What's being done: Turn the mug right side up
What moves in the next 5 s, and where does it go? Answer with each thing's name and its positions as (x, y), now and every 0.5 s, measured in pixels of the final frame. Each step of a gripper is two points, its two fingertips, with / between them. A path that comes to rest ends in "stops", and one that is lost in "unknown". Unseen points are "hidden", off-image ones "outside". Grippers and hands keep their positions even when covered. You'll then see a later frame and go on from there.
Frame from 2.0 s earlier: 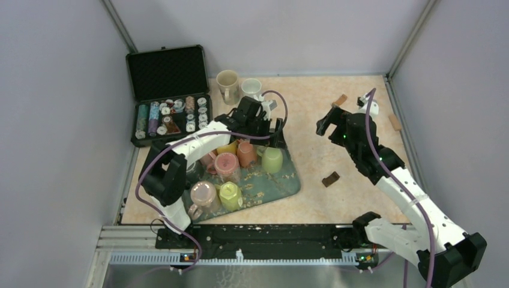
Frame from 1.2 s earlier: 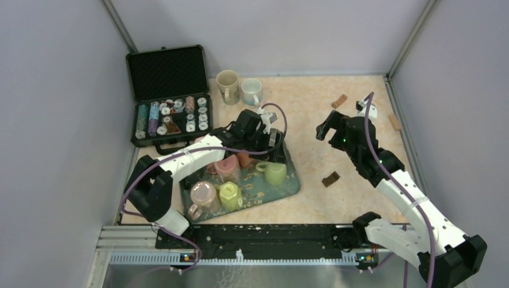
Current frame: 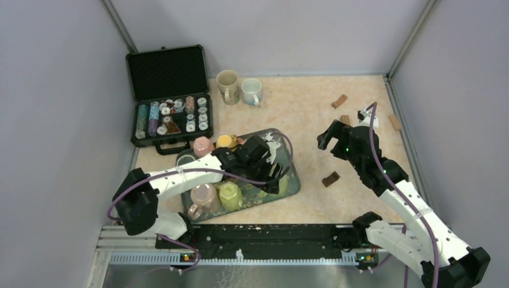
pale green mug: (278, 183) (278, 182) (278, 180) (278, 173) (279, 135) (280, 94) (288, 80) (292, 79) (293, 79) (290, 84) (287, 89)
robot's left gripper: (265, 185)/(278, 192) (265, 191)/(273, 197) (267, 189)/(270, 191) (266, 183)/(268, 185) (270, 145)/(273, 146) (274, 108)/(276, 109) (282, 94)/(284, 94) (287, 94)/(288, 95) (288, 95)/(289, 96) (286, 95)/(289, 97) (280, 103)/(290, 107)
robot's right gripper: (320, 136)/(341, 144) (319, 138)/(341, 146) (318, 139)/(340, 147) (316, 136)/(336, 143) (308, 131)/(327, 134) (286, 123)/(299, 121) (284, 107)/(287, 105) (286, 101)/(285, 100) (285, 101)/(285, 101) (285, 102)/(286, 102) (286, 108)/(287, 109)

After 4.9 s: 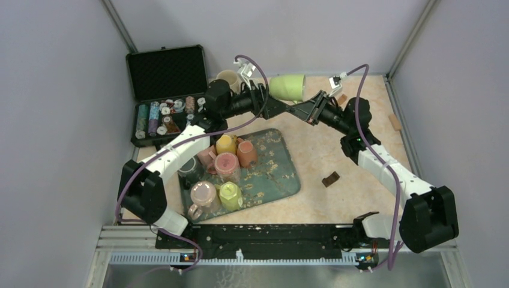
pale green mug: (287, 88) (285, 89) (280, 85) (277, 77) (279, 70) (299, 60) (287, 70) (278, 84) (276, 87) (274, 90) (273, 91)
robot's left gripper: (280, 102)/(290, 106) (273, 107)/(286, 111) (261, 106)/(277, 111) (257, 111)/(274, 115) (257, 110)/(274, 115) (256, 110)/(273, 115) (252, 112)/(269, 116) stops
robot's right gripper: (286, 107)/(287, 108) (285, 107)/(286, 108) (280, 101)/(281, 102) (276, 91)/(277, 93) (280, 82)/(280, 82) (302, 74)/(304, 74) (288, 82)/(290, 81) (280, 96)/(281, 96) (278, 98)/(279, 98) (277, 101)/(278, 100) (275, 103)/(277, 102)

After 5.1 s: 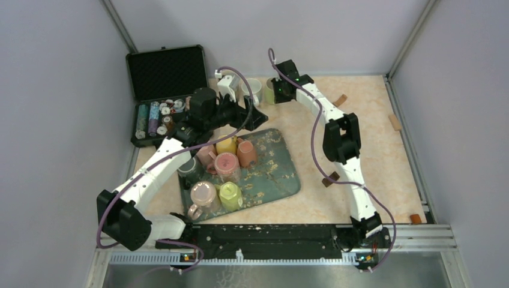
orange flowered mug: (247, 154) (247, 154) (247, 154) (247, 154) (247, 154) (253, 154) (268, 156) (270, 156) (271, 158) (273, 162) (271, 162)
robot's left gripper: (250, 112)/(267, 117) (250, 114)/(267, 118) (249, 116)/(266, 120) (241, 132)/(260, 134) (237, 143)/(258, 143) (246, 144)/(267, 145) (265, 143)/(285, 149) (271, 134)/(283, 139) (272, 144)/(279, 148) (281, 152)/(286, 155) (280, 154)/(284, 157)
robot's right gripper: (274, 102)/(277, 102) (269, 98)/(277, 97) (268, 97)/(288, 95) (278, 102)/(299, 102) (284, 110)/(305, 111) (287, 110)/(309, 111) (303, 107)/(326, 110) (313, 107)/(336, 112) (317, 110)/(340, 115) stops

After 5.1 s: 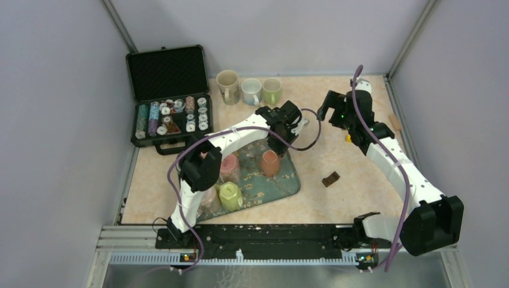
orange flowered mug: (270, 162) (267, 157) (265, 152) (267, 146) (267, 142) (268, 139) (269, 138) (269, 138) (270, 138) (276, 136) (293, 125)
robot's left gripper: (280, 154)/(282, 156) (278, 152)/(281, 154) (272, 140)/(274, 142) (271, 130)/(273, 131) (269, 124)/(270, 125) (270, 122)/(271, 123) (271, 120)/(271, 121) (271, 121)/(271, 122) (271, 120)/(272, 122) (264, 115)/(273, 118) (250, 110)/(265, 112)
robot's right gripper: (320, 111)/(342, 117) (320, 110)/(343, 117) (319, 110)/(340, 116) (298, 112)/(315, 110) (288, 120)/(295, 113) (276, 124)/(279, 118) (273, 123)/(274, 120) (272, 122)/(272, 121) (272, 124)/(273, 123) (278, 121)/(279, 121) (299, 113)/(301, 113)

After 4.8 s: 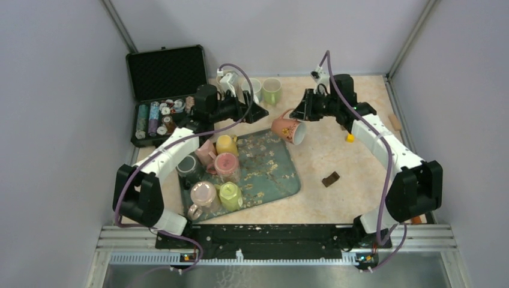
orange flowered mug: (288, 130) (302, 115) (305, 108) (310, 113) (319, 132) (323, 157) (322, 164) stops
robot's left gripper: (254, 110)/(268, 112) (249, 113)/(264, 116) (256, 118)/(271, 124) (261, 121)/(277, 127) (261, 123)/(276, 129) (261, 125)/(276, 131) (261, 125)/(276, 131) (261, 125)/(276, 131) (261, 125)/(276, 131) (261, 125)/(276, 131) (248, 128)/(266, 132)
robot's right gripper: (291, 115)/(293, 115) (303, 102)/(305, 103) (305, 97)/(308, 98) (309, 101)/(311, 102) (323, 128)/(325, 129) (325, 153)/(327, 154) (324, 156)/(326, 157) (323, 158)/(325, 159) (320, 156)/(328, 159) (315, 148)/(334, 155) (313, 112)/(335, 121)

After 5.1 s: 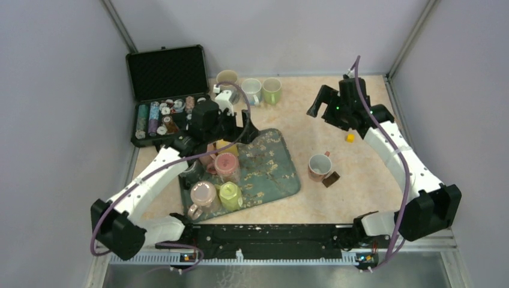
lime faceted mug: (231, 196) (231, 196) (231, 196) (232, 197) (235, 195) hidden (269, 177) (276, 173) stops
robot's left gripper: (240, 129)/(260, 132) (229, 161)/(251, 166) (222, 181)/(246, 186) (221, 192)/(244, 198) (222, 198)/(245, 203) (241, 195)/(263, 202) (261, 183)/(282, 191) (268, 174)/(288, 183) (258, 162)/(273, 178) (262, 164)/(272, 181) (265, 173)/(273, 186)
robot's right gripper: (308, 112)/(330, 121) (298, 116)/(319, 122) (296, 117)/(317, 124) (296, 120)/(317, 126) (295, 122)/(316, 128) (298, 123)/(319, 129) (309, 123)/(332, 129) (314, 124)/(337, 130) stops

